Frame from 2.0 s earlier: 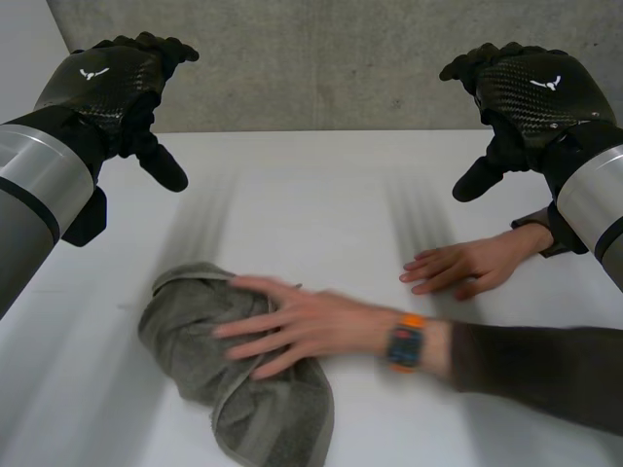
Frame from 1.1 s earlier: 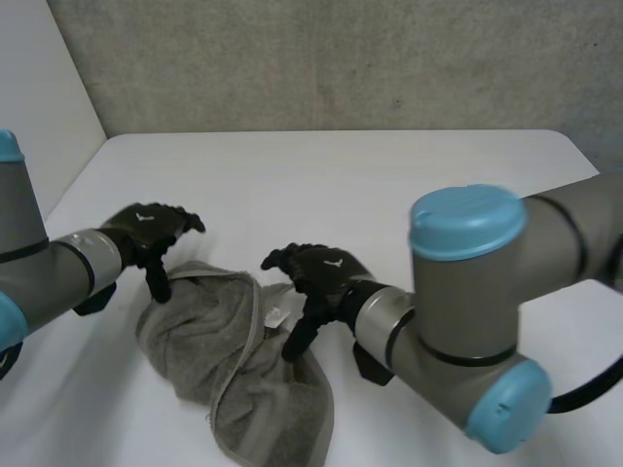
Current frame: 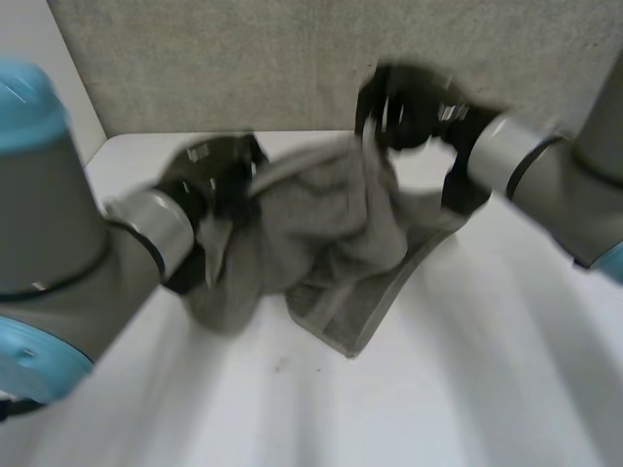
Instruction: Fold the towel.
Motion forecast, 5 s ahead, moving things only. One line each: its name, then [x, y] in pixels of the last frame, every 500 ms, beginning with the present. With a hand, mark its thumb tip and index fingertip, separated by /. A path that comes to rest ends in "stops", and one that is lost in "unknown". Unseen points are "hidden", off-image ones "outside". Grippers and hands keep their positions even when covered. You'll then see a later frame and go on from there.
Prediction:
grey towel: [316, 238] [316, 273] [316, 298] [313, 281] [311, 263] [346, 261] [350, 292] [333, 58] [334, 124] [335, 190] [340, 244]
left robot hand: [245, 202]/[261, 175] [229, 251]/[247, 217] [212, 283]/[233, 245] [199, 249]/[217, 217] [186, 216]/[200, 189] [169, 227]/[185, 204] [201, 257]/[214, 231] [125, 24]/[134, 5] [137, 116]/[146, 95] [149, 208]/[158, 186] [156, 256]/[169, 233]
right robot hand: [380, 144]/[360, 128] [418, 251]/[394, 206] [451, 327]/[424, 261] [461, 277]/[442, 228] [471, 228]/[460, 194] [513, 197]/[500, 174] [482, 259]/[465, 233] [533, 31]/[521, 5] [521, 133]/[513, 109] [508, 235]/[505, 213] [513, 281]/[505, 259]

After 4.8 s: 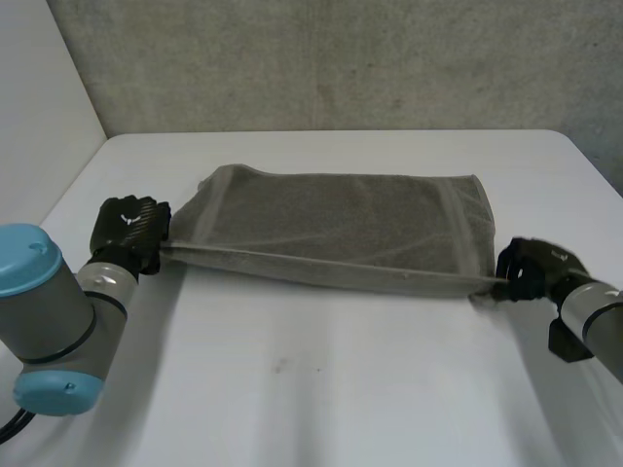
grey towel: [336, 230] [345, 265] [343, 178] [328, 85] [325, 201] [329, 225] [334, 249] [336, 258] [336, 258] [354, 259] [354, 265]
left robot hand: [156, 263]/[165, 240] [156, 247]/[175, 222] [156, 237]/[181, 211] outside [175, 210]/[182, 190] [183, 208]/[193, 189] [191, 207]/[203, 189] [183, 220]/[208, 149] [181, 246]/[191, 155] [180, 253]/[190, 161] [181, 255]/[193, 163]
right robot hand: [500, 296]/[500, 275] [532, 260]/[513, 235] [551, 238]/[521, 210] outside [478, 212]/[465, 190] [476, 213]/[462, 190] [473, 213]/[460, 191] [494, 224]/[476, 145] [519, 290]/[504, 249] [553, 282]/[537, 256] [425, 291]/[404, 259]

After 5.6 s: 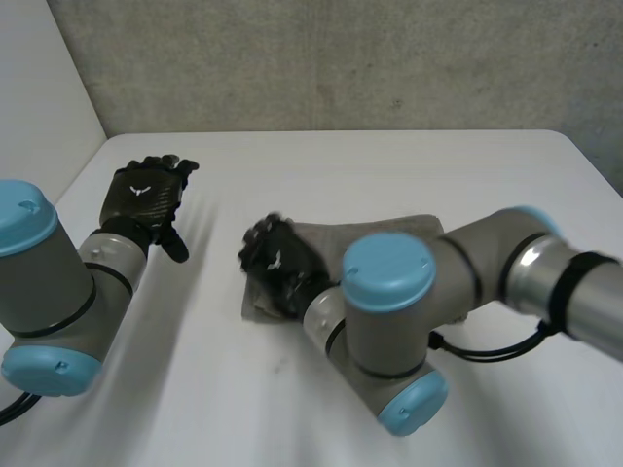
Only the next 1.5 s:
grey towel: [354, 271] [354, 271] [346, 272] [331, 274]
left robot hand: [183, 258]/[197, 165] [239, 275]/[262, 183] [241, 274]/[261, 182] [207, 261]/[216, 167]
right robot hand: [273, 301]/[243, 263] [405, 310]/[387, 277] [413, 300]/[393, 256] [338, 275]/[309, 211]

